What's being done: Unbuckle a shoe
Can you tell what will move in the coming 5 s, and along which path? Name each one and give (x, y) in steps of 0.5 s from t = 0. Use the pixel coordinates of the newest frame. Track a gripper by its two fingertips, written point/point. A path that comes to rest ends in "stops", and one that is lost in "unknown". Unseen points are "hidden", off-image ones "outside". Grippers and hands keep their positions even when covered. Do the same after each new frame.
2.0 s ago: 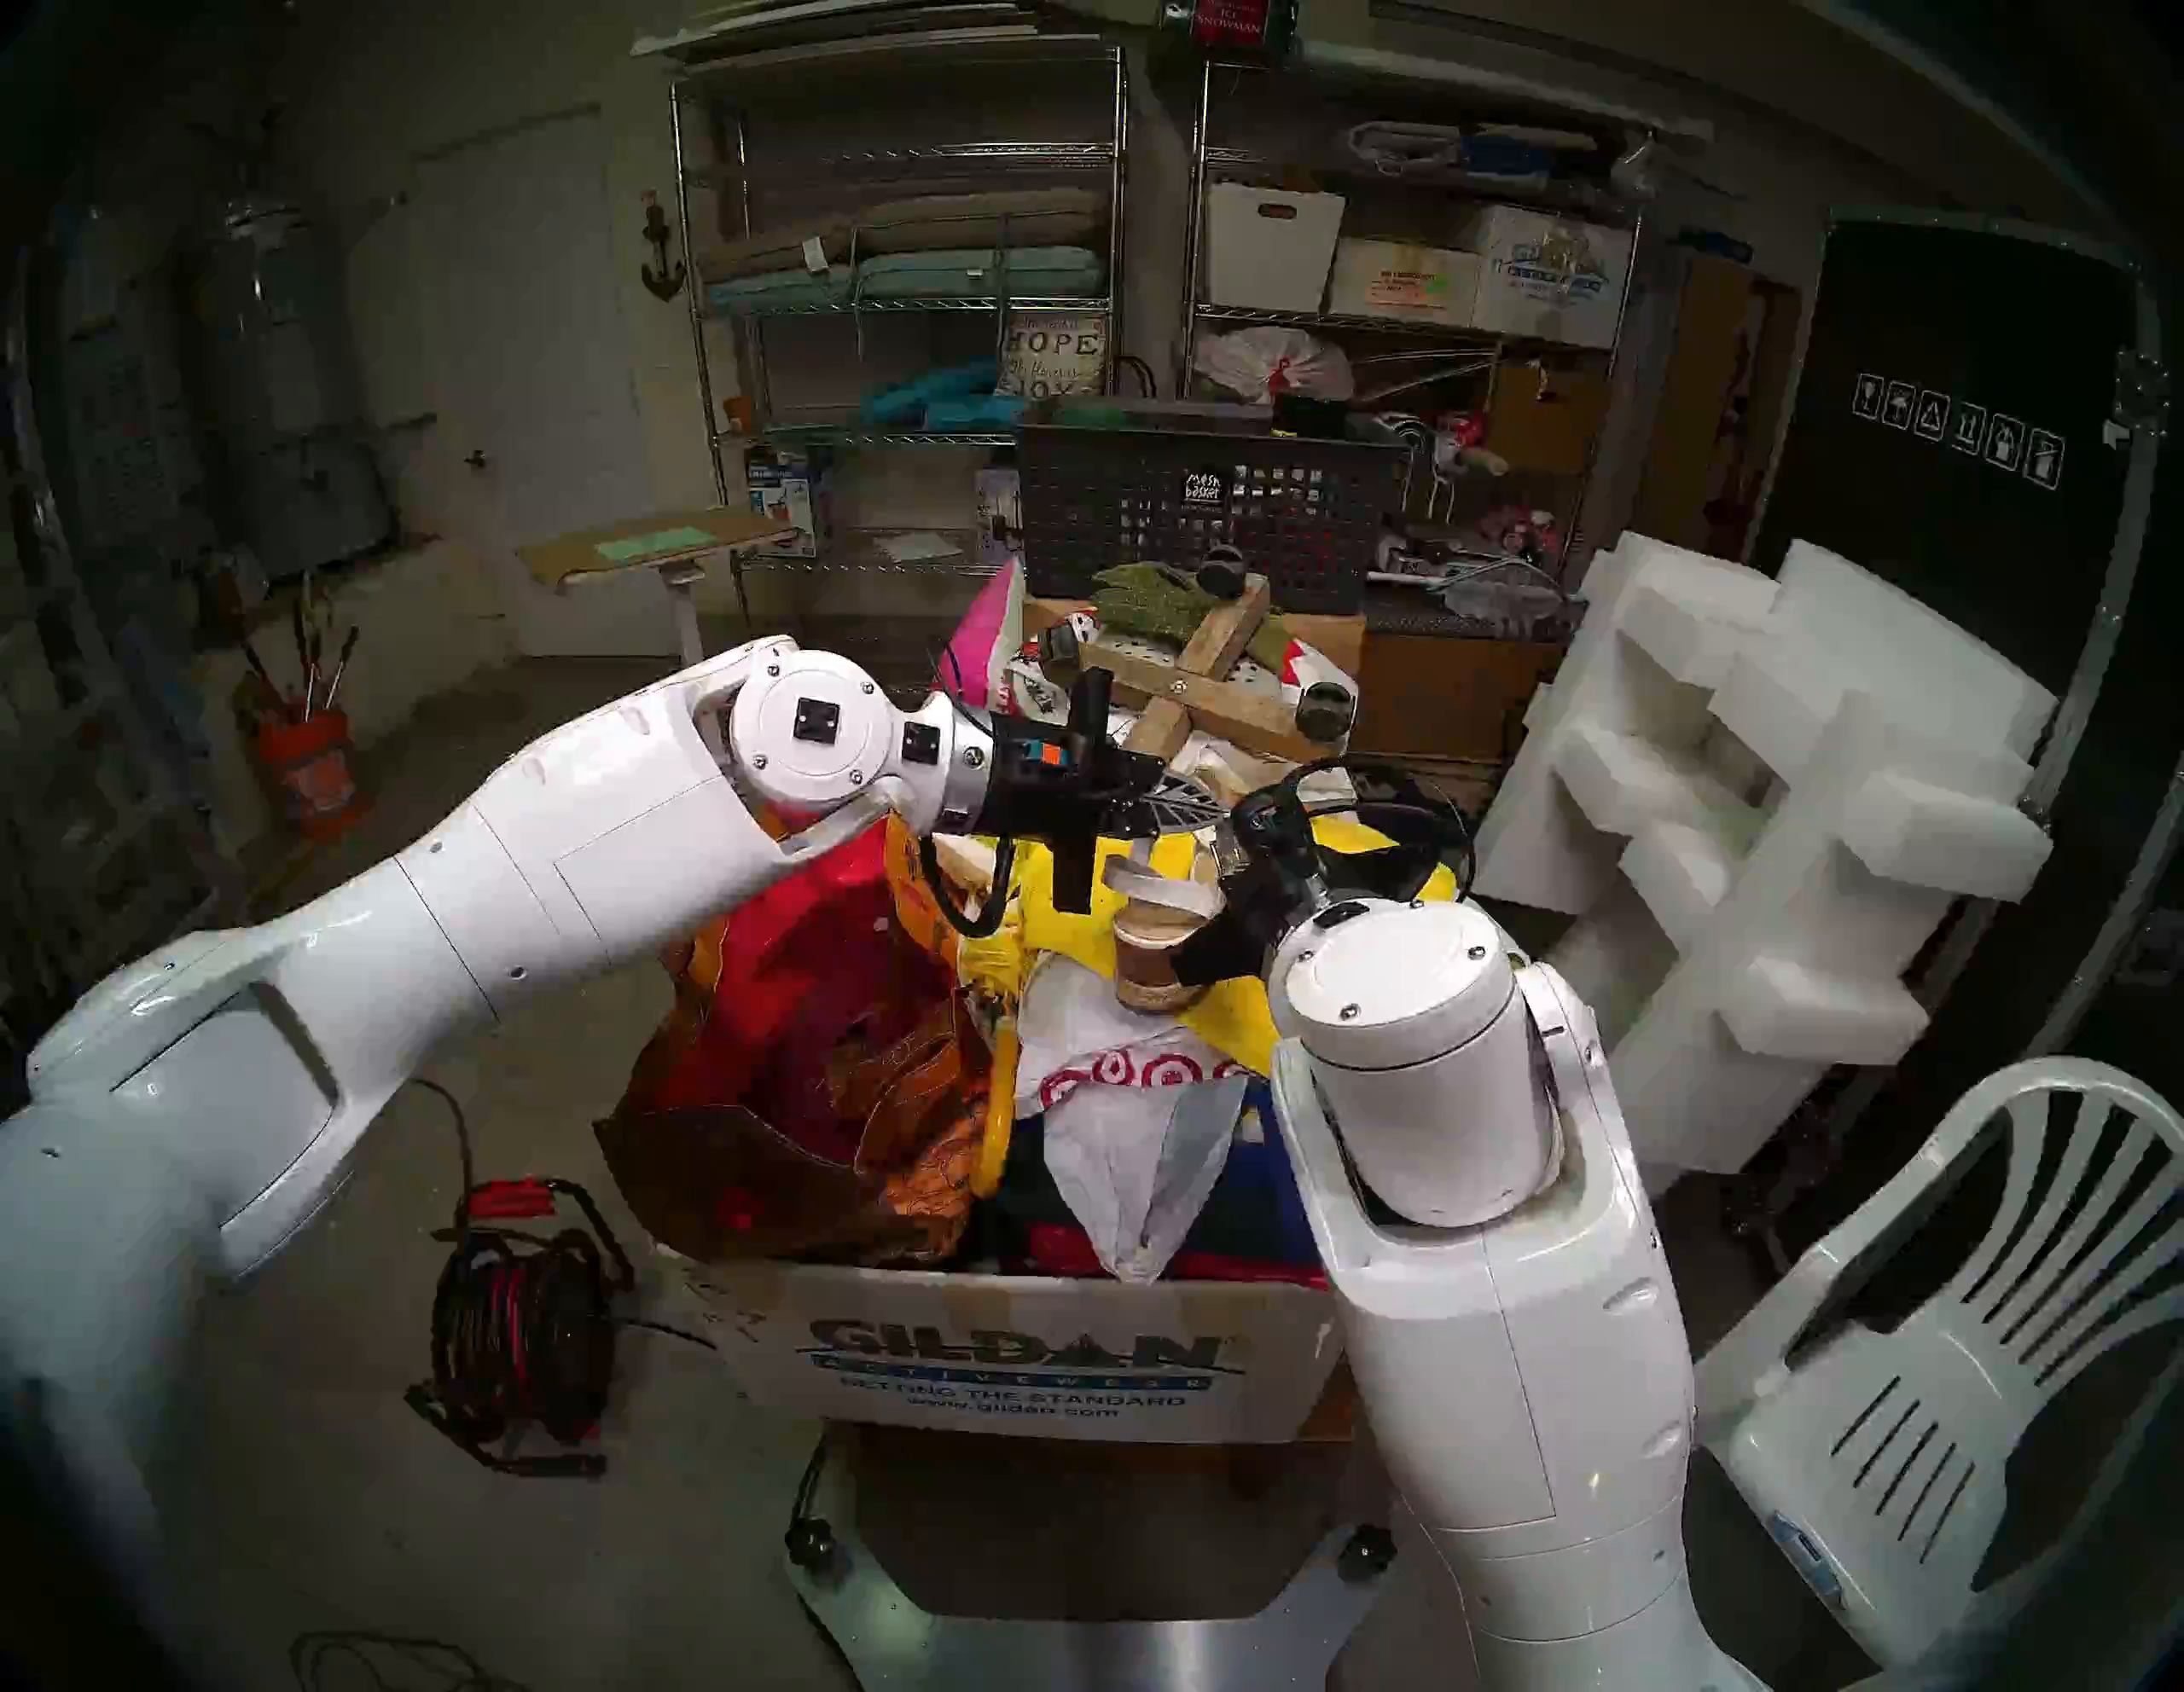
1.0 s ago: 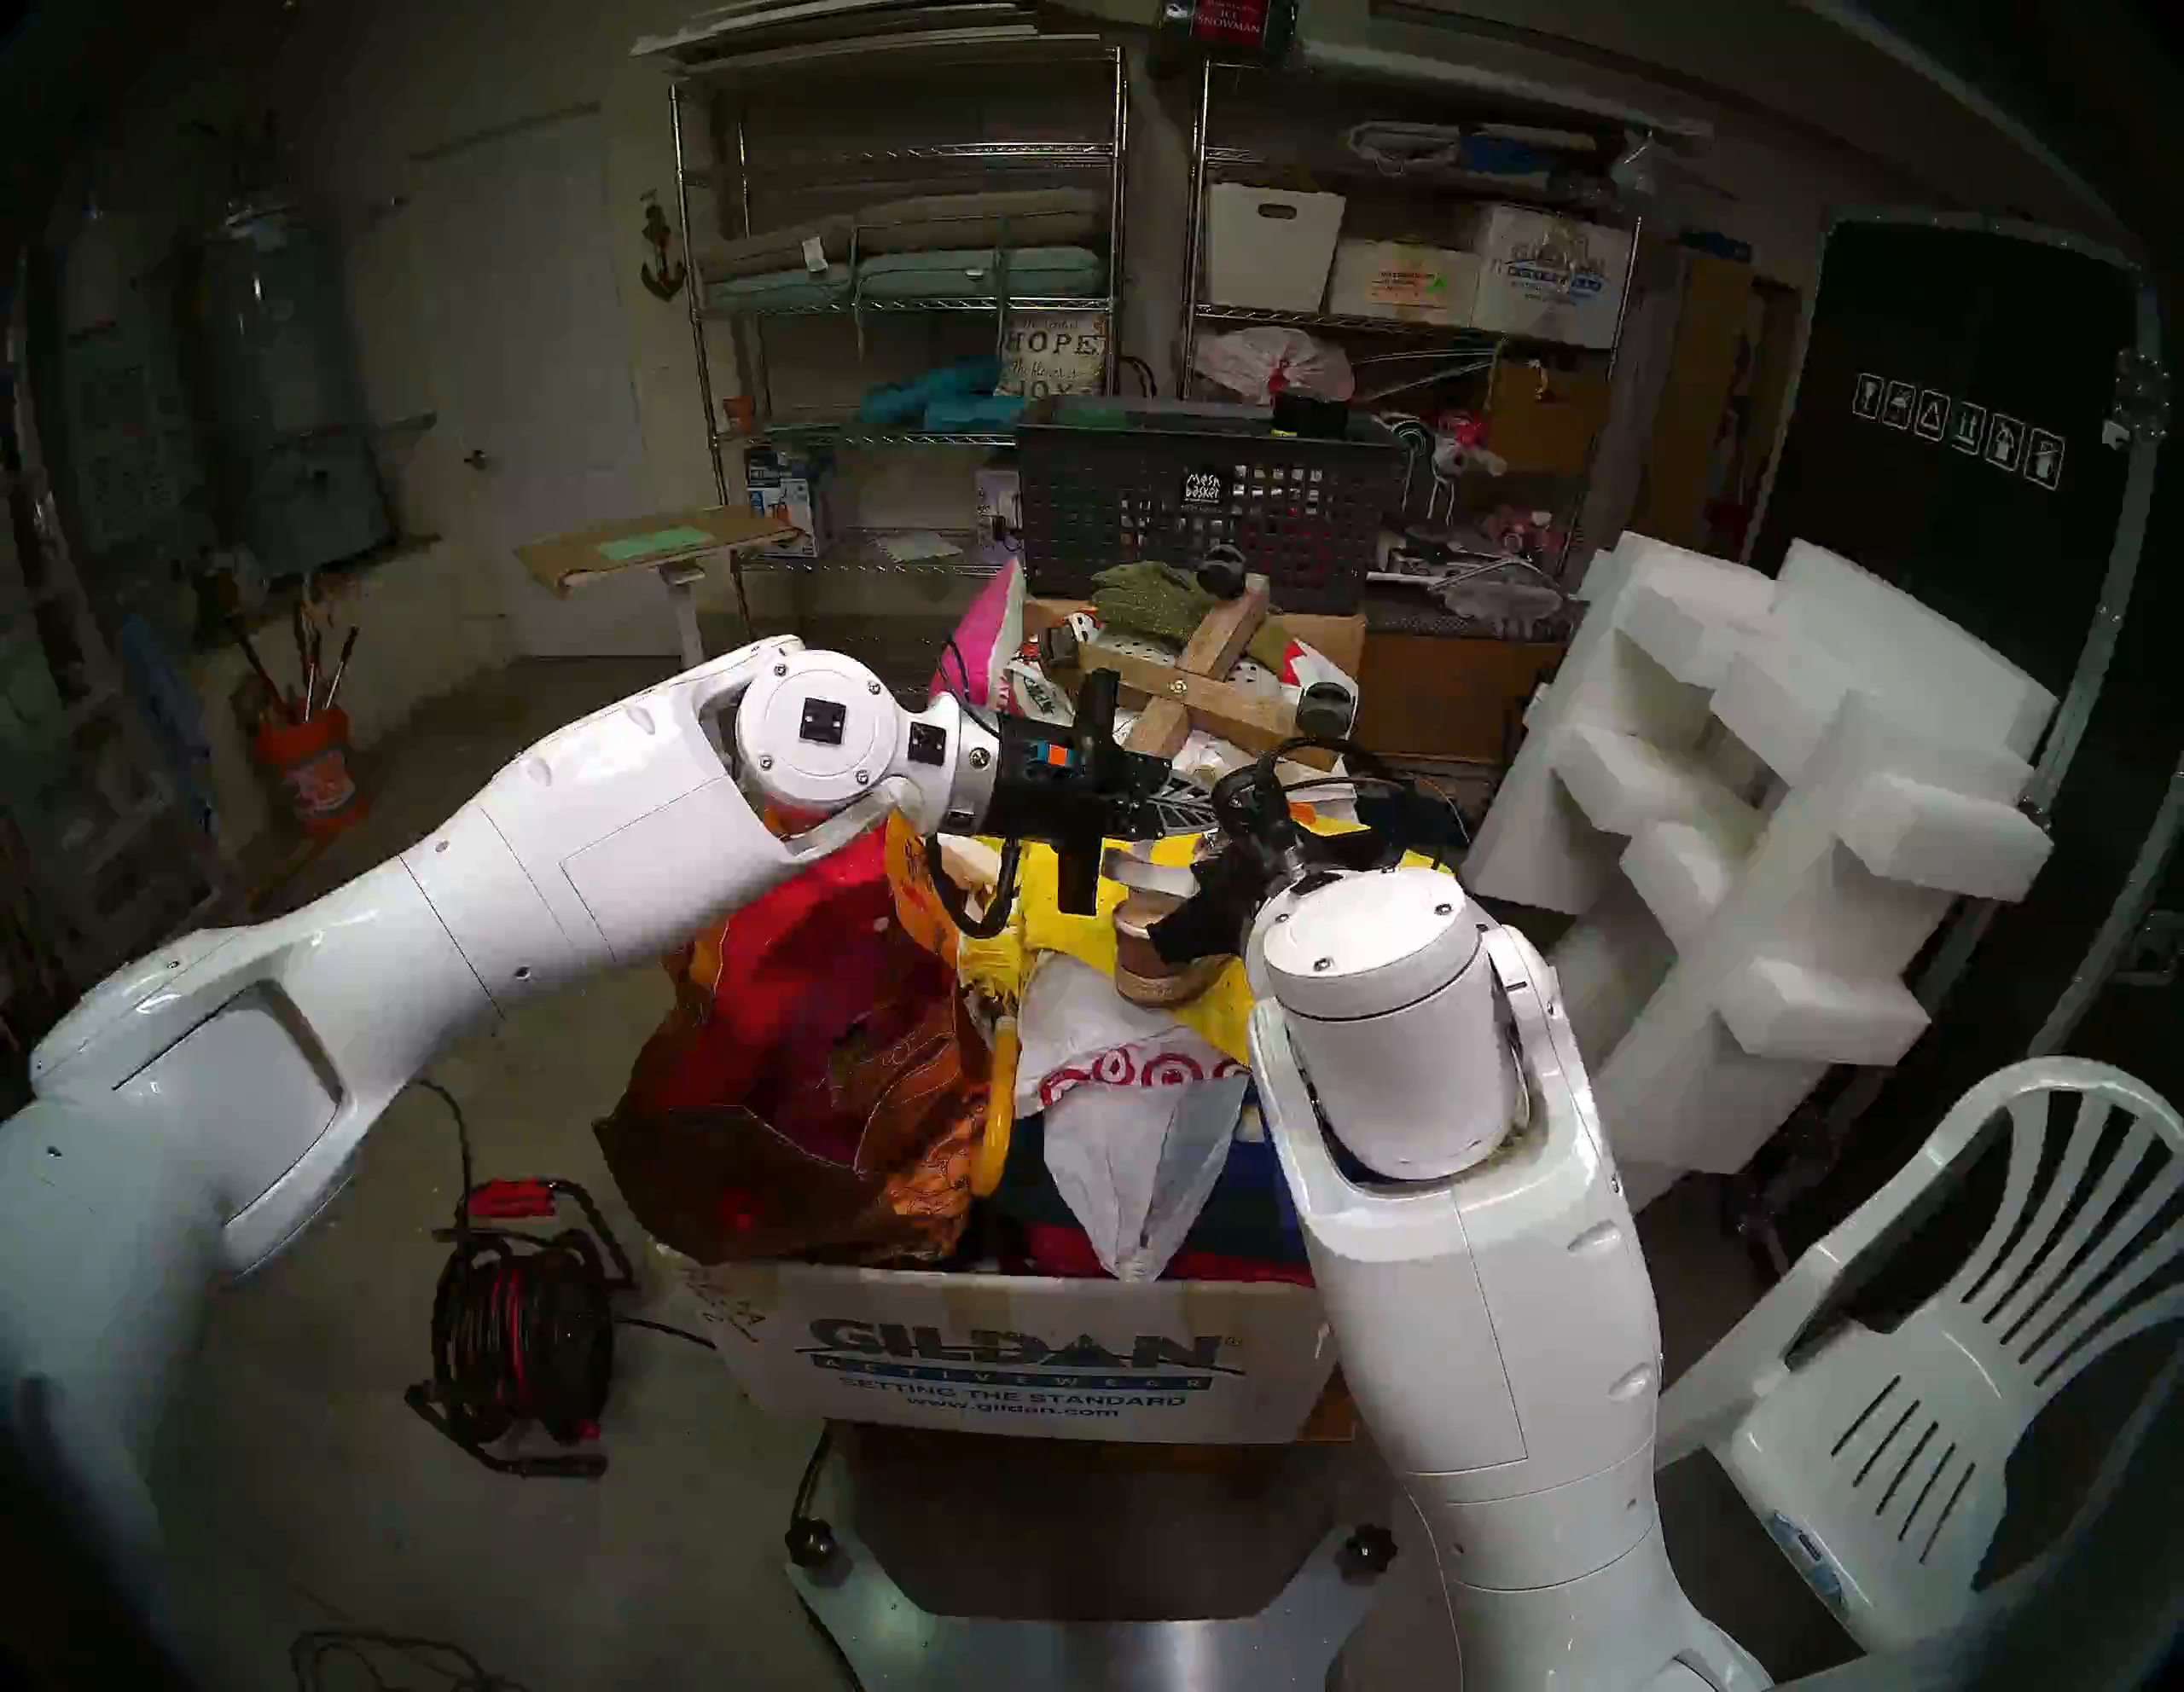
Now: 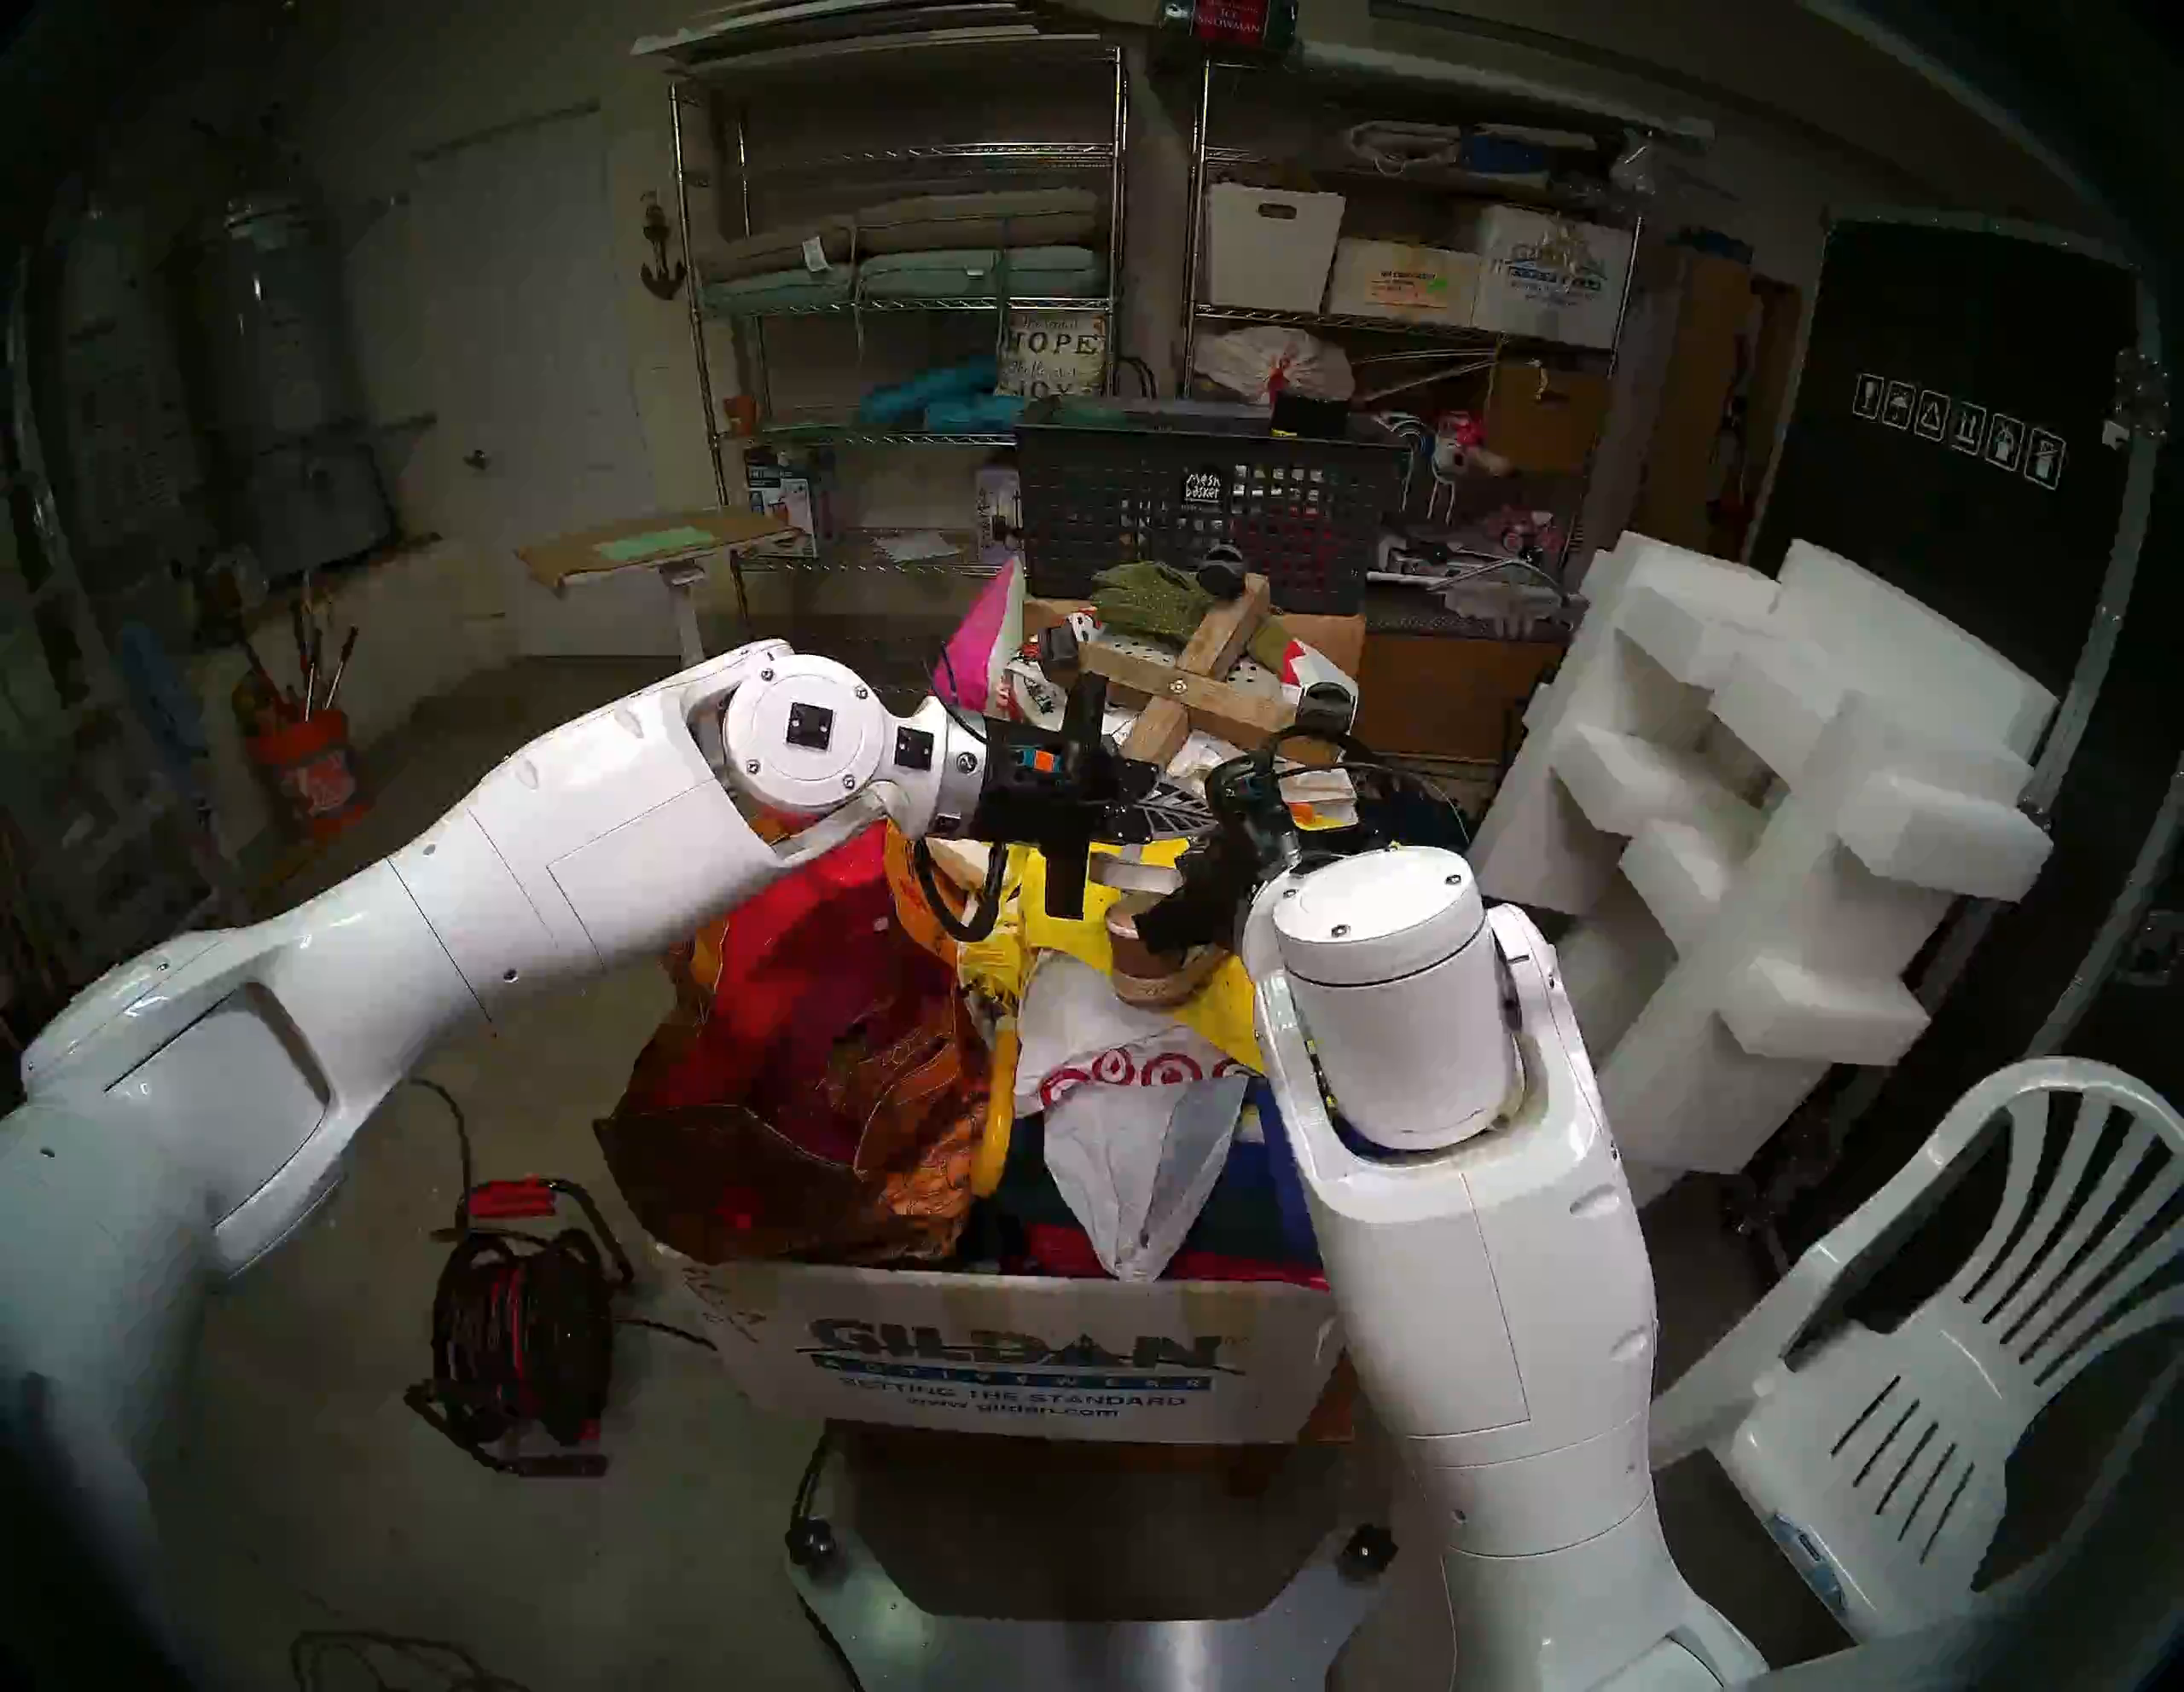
robot's right gripper: (1224, 836)/(1190, 850) (1215, 836)/(1186, 848) (1215, 843)/(1211, 845) (1234, 851)/(1230, 853) stops

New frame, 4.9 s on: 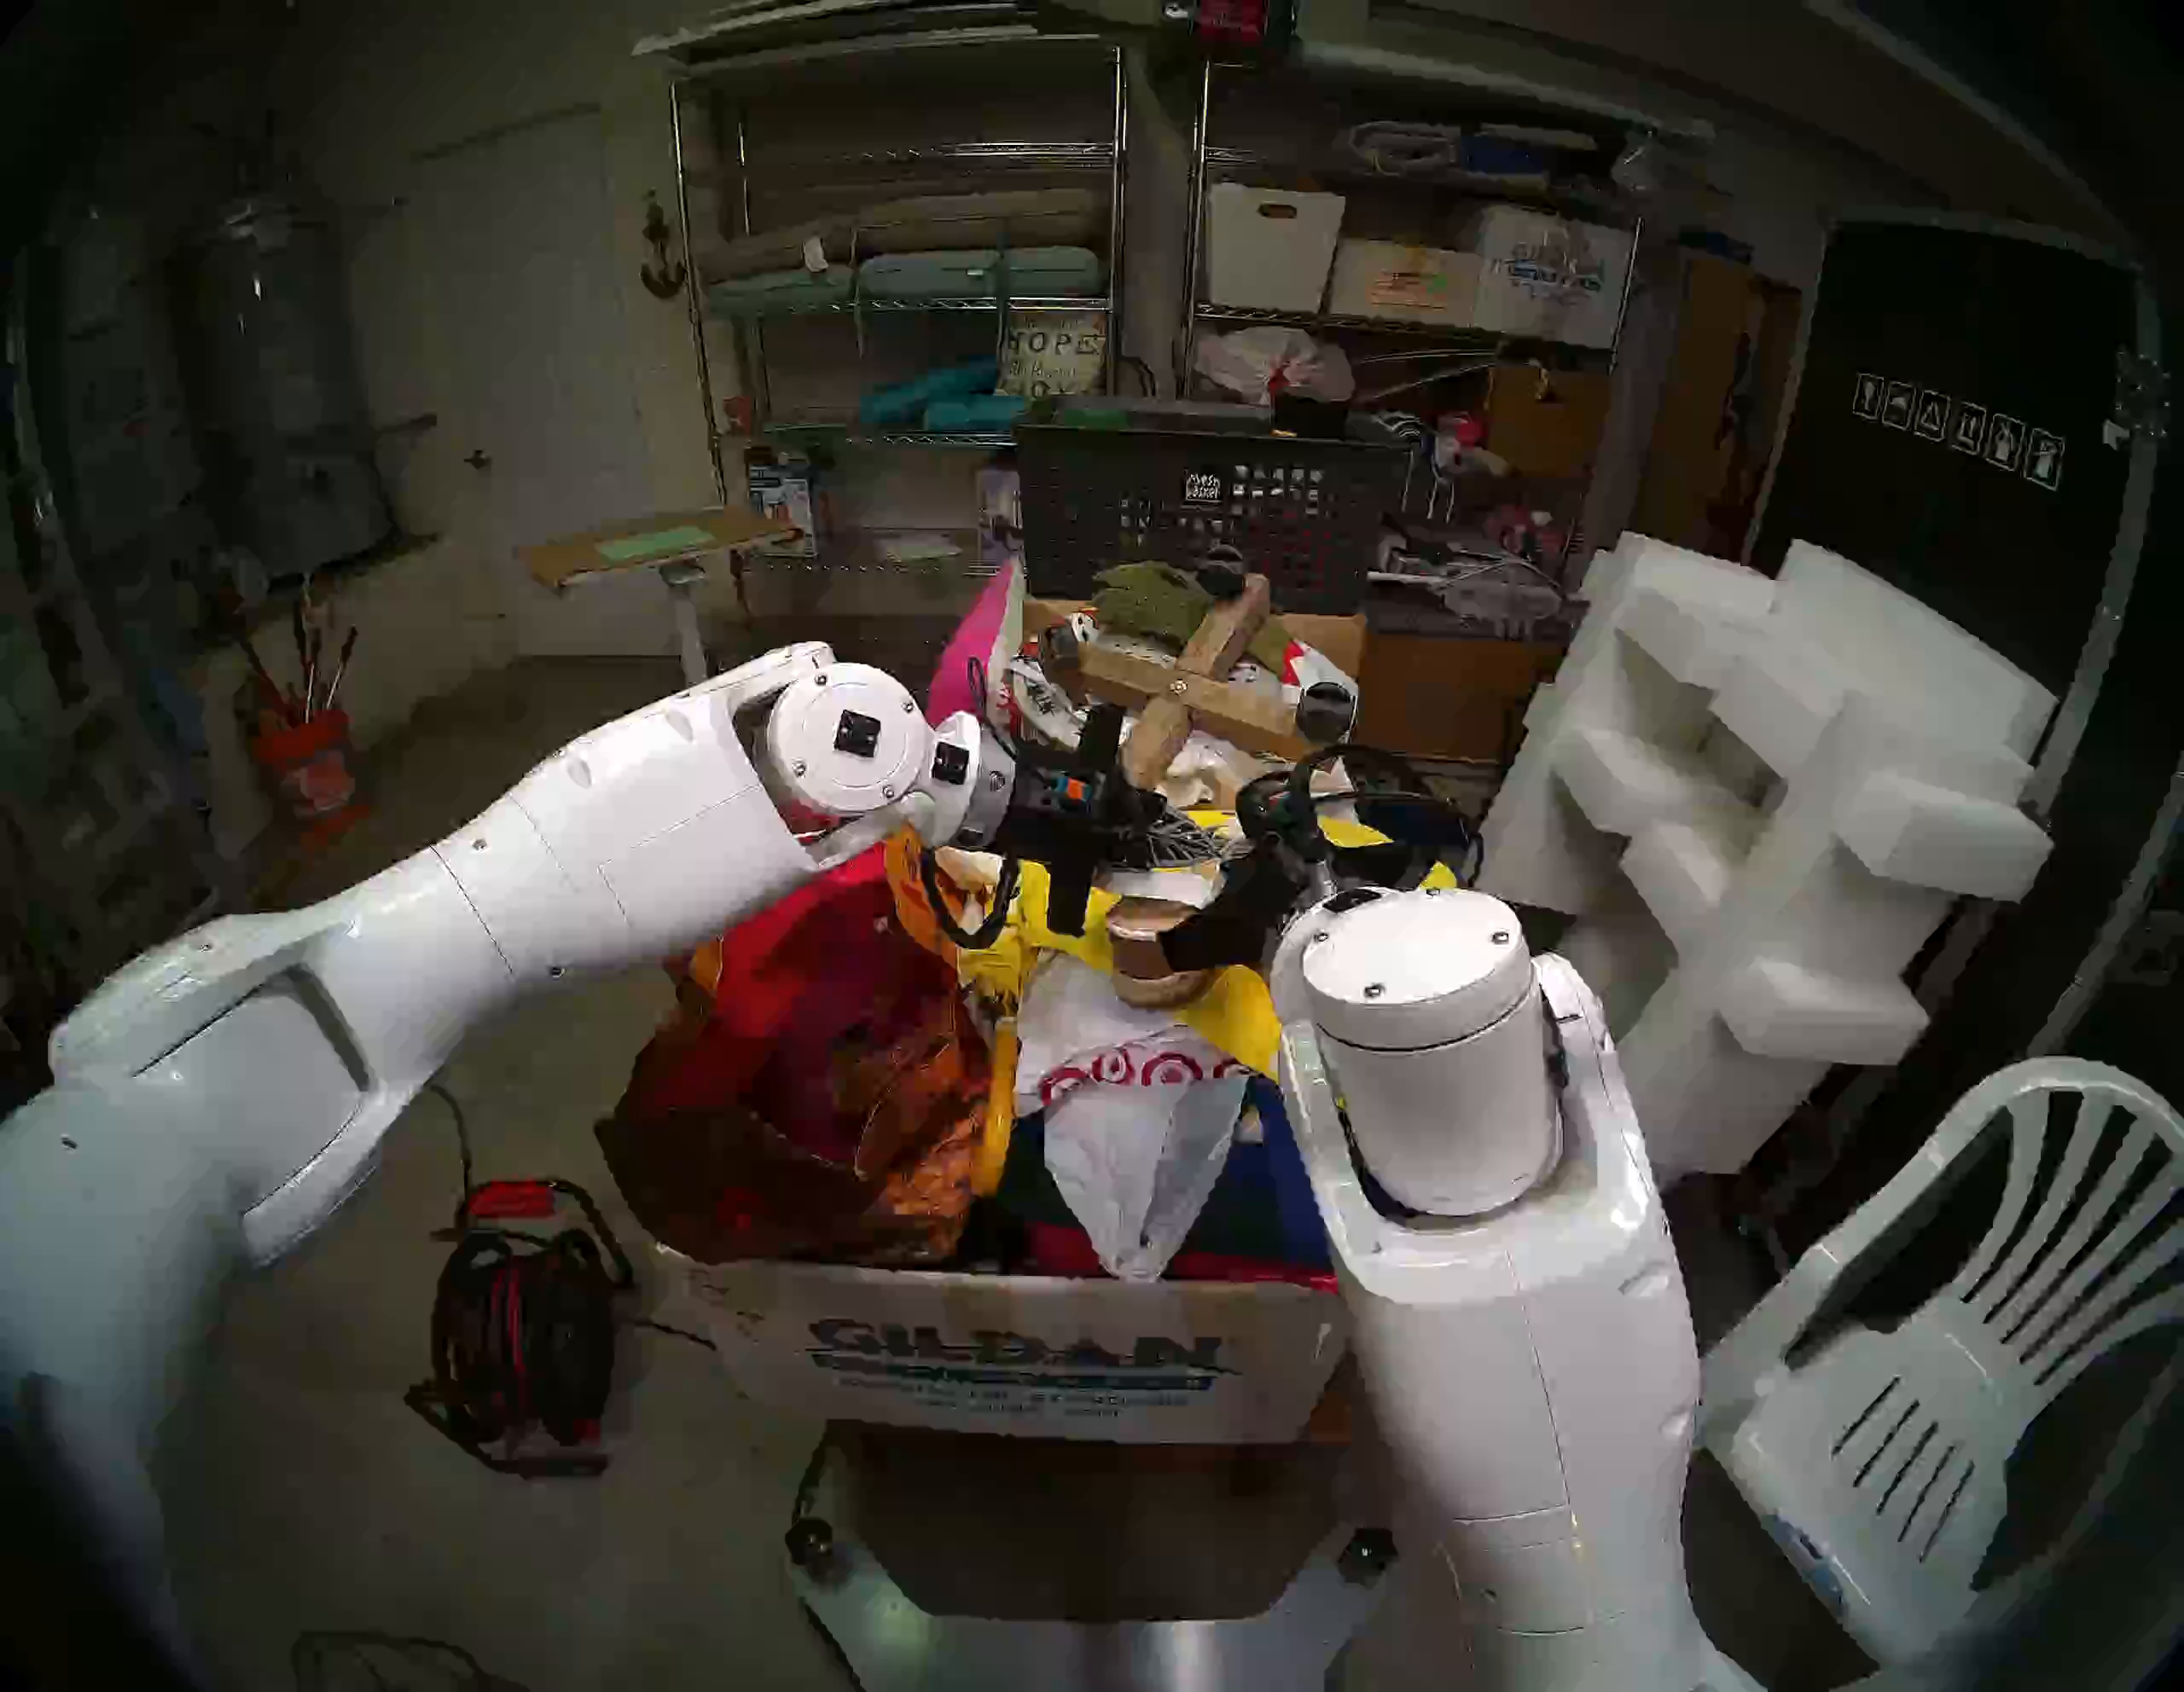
robot's left gripper: (1214, 849)/(1213, 852) (1201, 842)/(1201, 845) (1171, 818)/(1171, 822) (1142, 797)/(1142, 801) (1141, 791)/(1141, 795) (1143, 780)/(1143, 798) (1139, 697)/(1145, 792) (1113, 649)/(1124, 746) (1133, 622)/(1152, 722) (1123, 640)/(1158, 735) (1120, 692)/(1158, 783)
robot's right gripper: (1242, 849)/(1238, 850) (1246, 857)/(1242, 859) (1249, 857)/(1245, 859) (1246, 854)/(1242, 856) (1242, 850)/(1238, 852) (1241, 849)/(1237, 850) (1241, 841)/(1237, 843) (1276, 807)/(1221, 828) (1299, 777)/(1250, 799) (1336, 740)/(1284, 763) (1375, 768)/(1314, 795)

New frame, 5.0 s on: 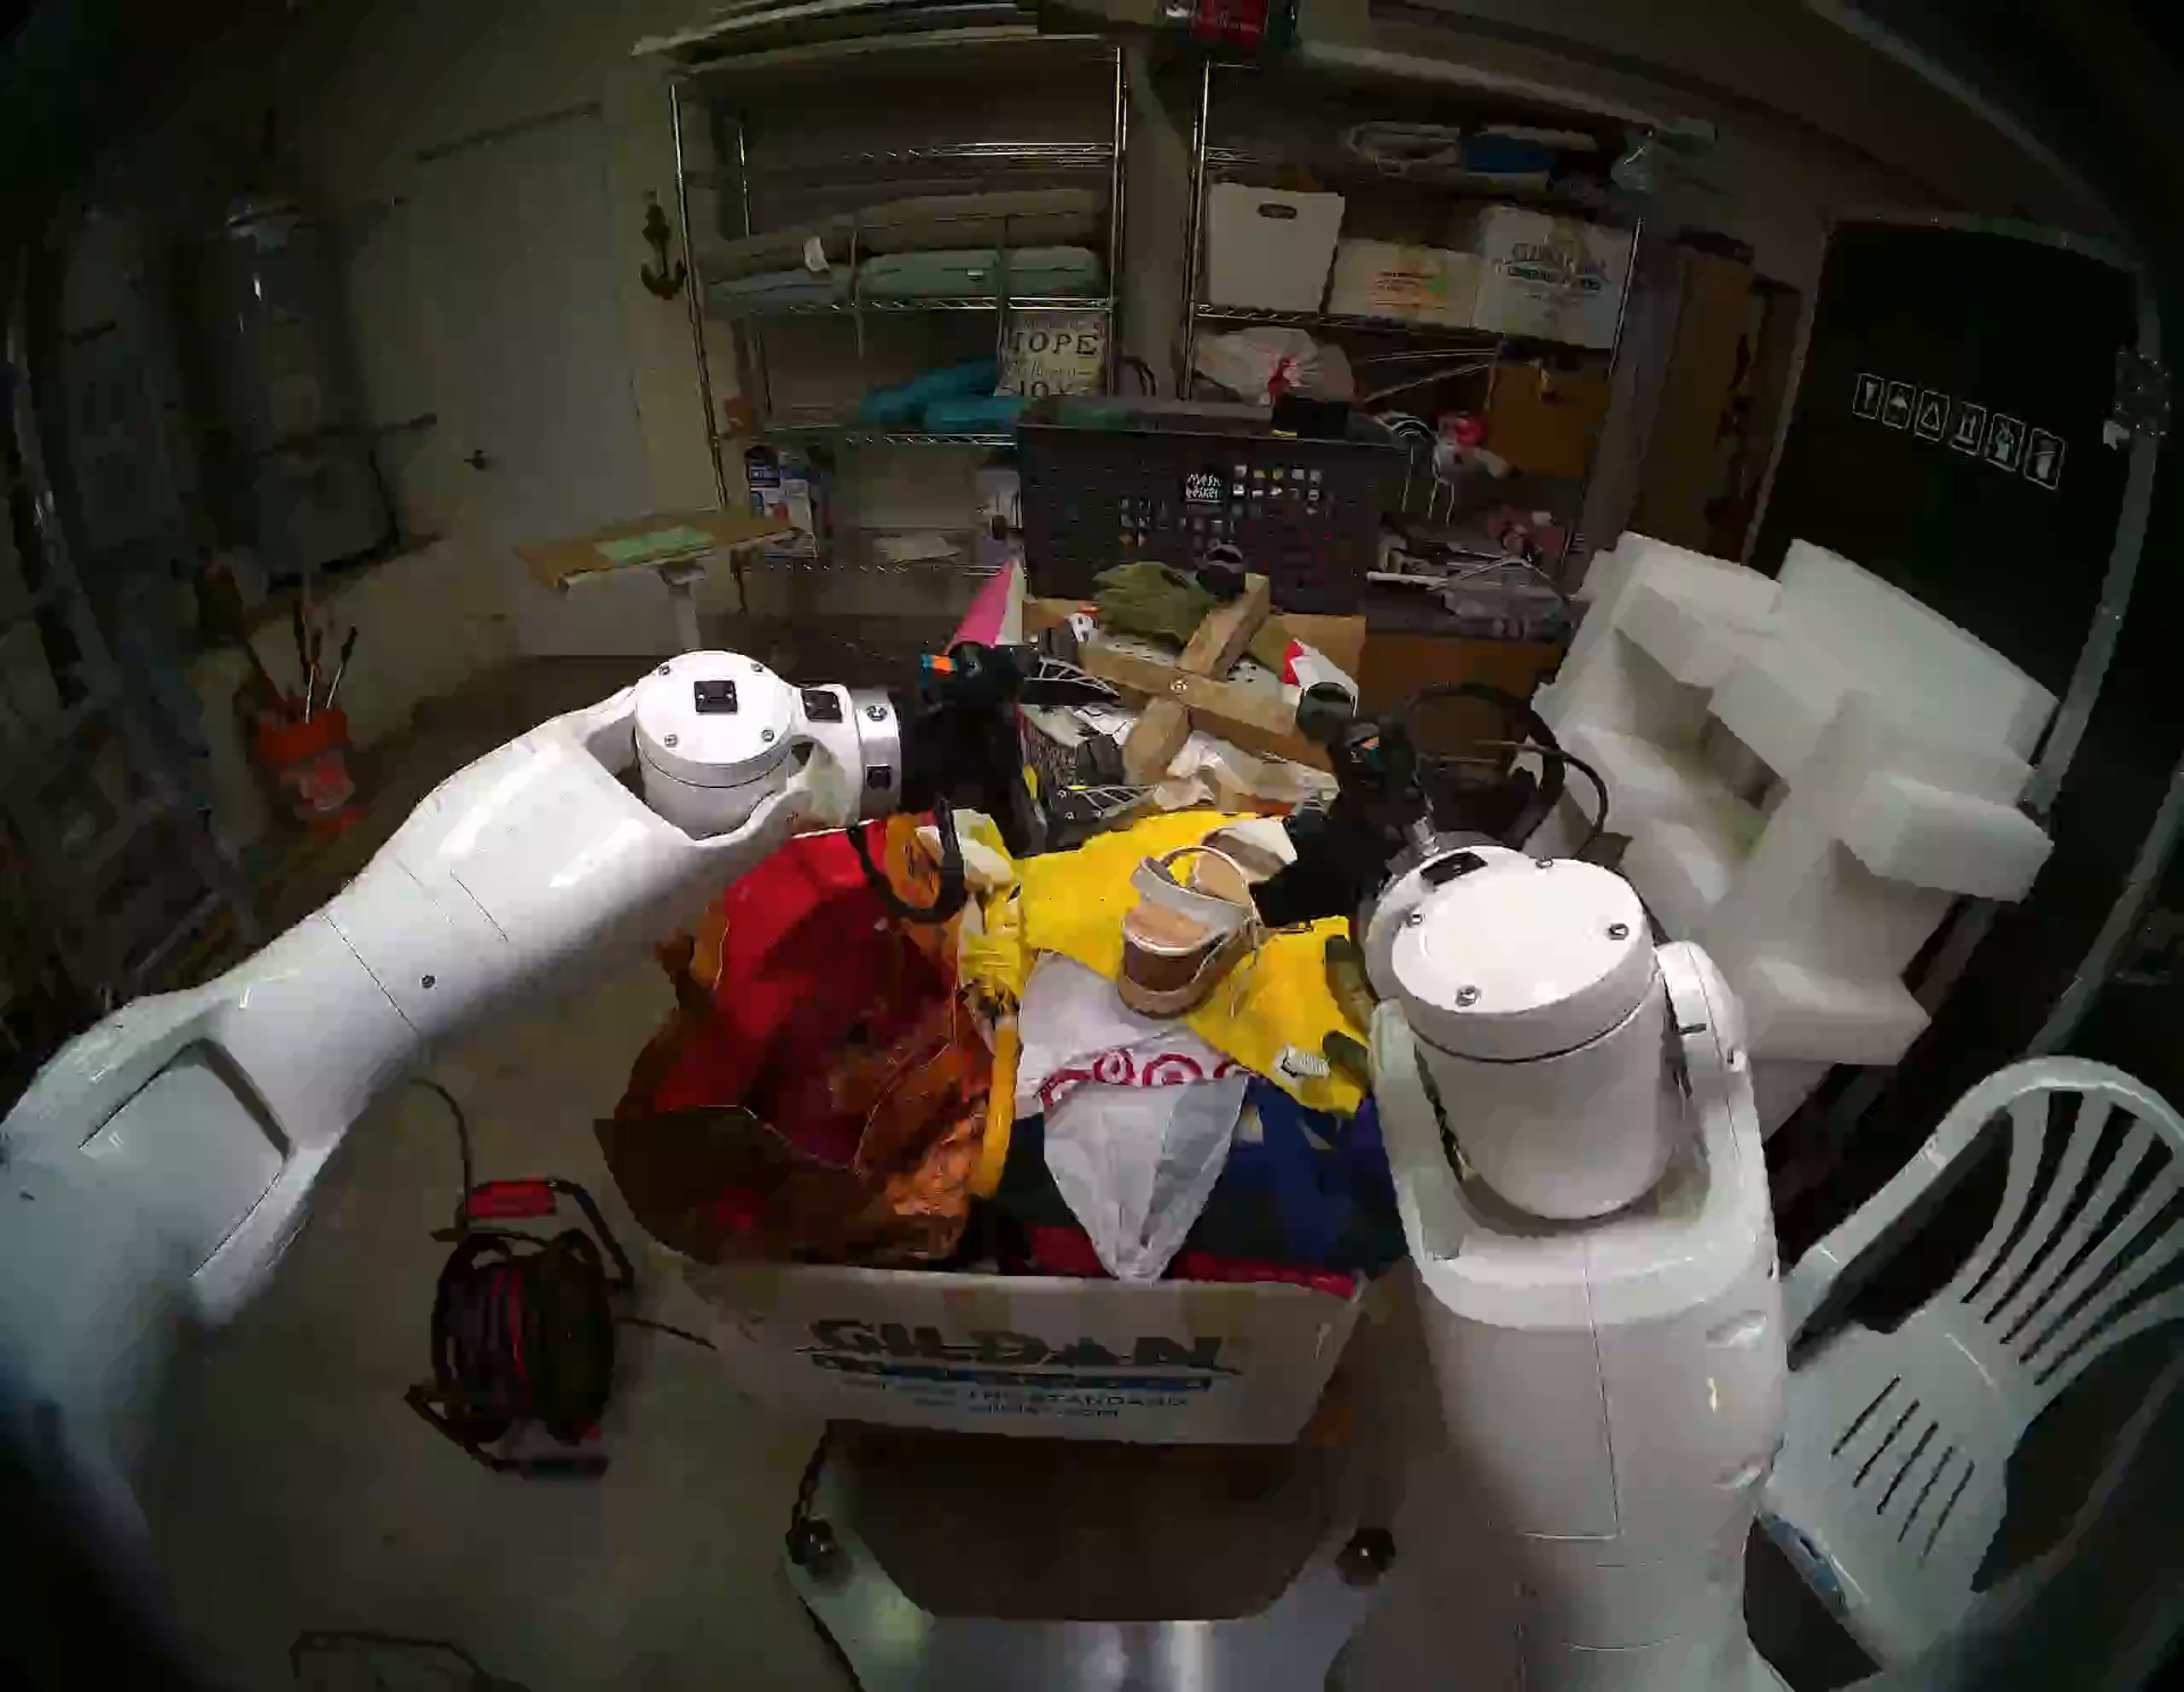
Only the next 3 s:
robot's right gripper: (1375, 768)/(1314, 795) (1390, 793)/(1329, 820) (1411, 778)/(1293, 831) (1415, 776)/(1297, 829) (1442, 786)/(1328, 840) stops

